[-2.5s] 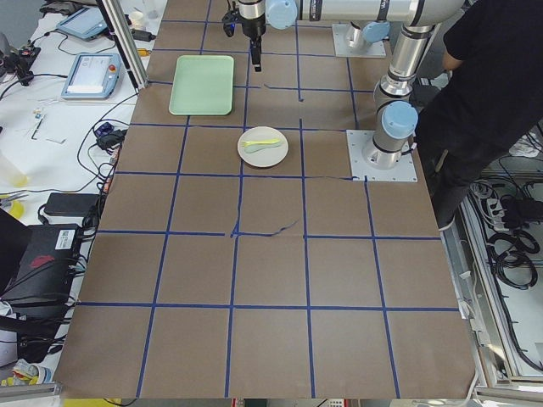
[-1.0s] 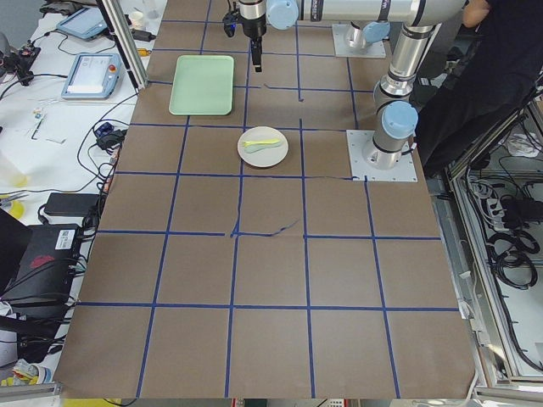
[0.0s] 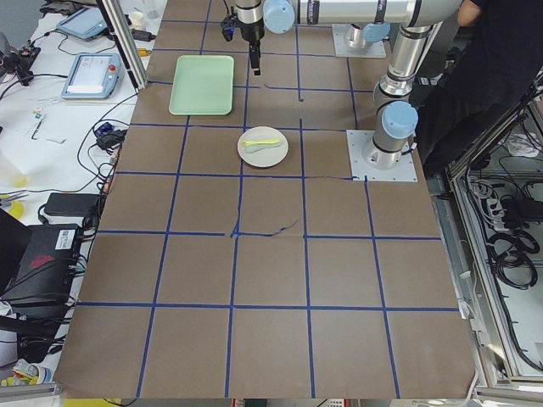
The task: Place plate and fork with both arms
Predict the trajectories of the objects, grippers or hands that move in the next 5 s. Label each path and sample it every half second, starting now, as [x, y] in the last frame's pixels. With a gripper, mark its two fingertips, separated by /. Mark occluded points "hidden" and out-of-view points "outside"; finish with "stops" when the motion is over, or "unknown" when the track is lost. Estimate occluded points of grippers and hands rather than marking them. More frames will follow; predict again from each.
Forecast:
white round plate: [263, 147] [263, 147] [263, 147] [263, 147] [263, 147] [263, 147] [250, 135] [234, 120] [220, 104] [208, 87] [202, 78]
left gripper: [257, 75]/[256, 70] [258, 111]/[257, 104] [258, 147]/[257, 139] [261, 165]/[259, 158] [265, 169]/[263, 162] [268, 173]/[267, 166] [254, 161]/[253, 155] [237, 146]/[236, 141] [220, 129]/[219, 124] [203, 107]/[203, 103] [195, 96]/[195, 92]

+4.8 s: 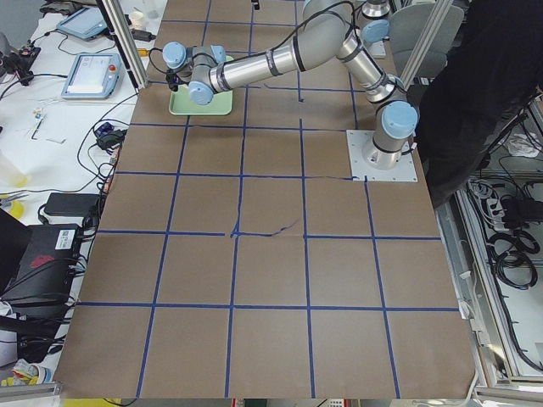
left gripper: [194, 95]/[194, 92] [196, 97]/[196, 93] [197, 99]/[197, 94] [200, 102]/[198, 97] [203, 106]/[199, 100] [208, 108]/[203, 102] [212, 110]/[208, 104] stops
right gripper: [256, 10]/[255, 6] [256, 10]/[255, 6] [254, 10]/[254, 6] [235, 17]/[233, 13] [215, 23]/[213, 19] [210, 40]/[208, 36] [206, 58]/[205, 53] [206, 65]/[206, 61] [207, 71]/[206, 68] [207, 73]/[206, 70] [207, 63]/[206, 60]

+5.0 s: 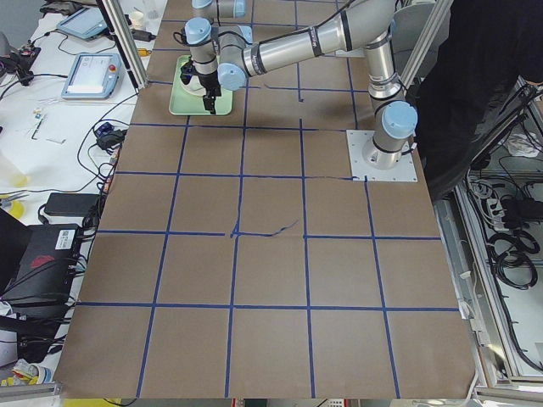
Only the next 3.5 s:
left gripper: [213, 114]/[208, 109] [212, 115]/[207, 109] [211, 115]/[207, 109] [212, 112]/[207, 107] [220, 104]/[215, 98] [230, 93]/[226, 87] [236, 84]/[233, 78] [242, 77]/[238, 71]
right gripper: [207, 62]/[206, 59] [208, 62]/[207, 59] [208, 60]/[208, 56] [210, 53]/[209, 49] [214, 48]/[213, 44] [218, 43]/[217, 39] outside outside

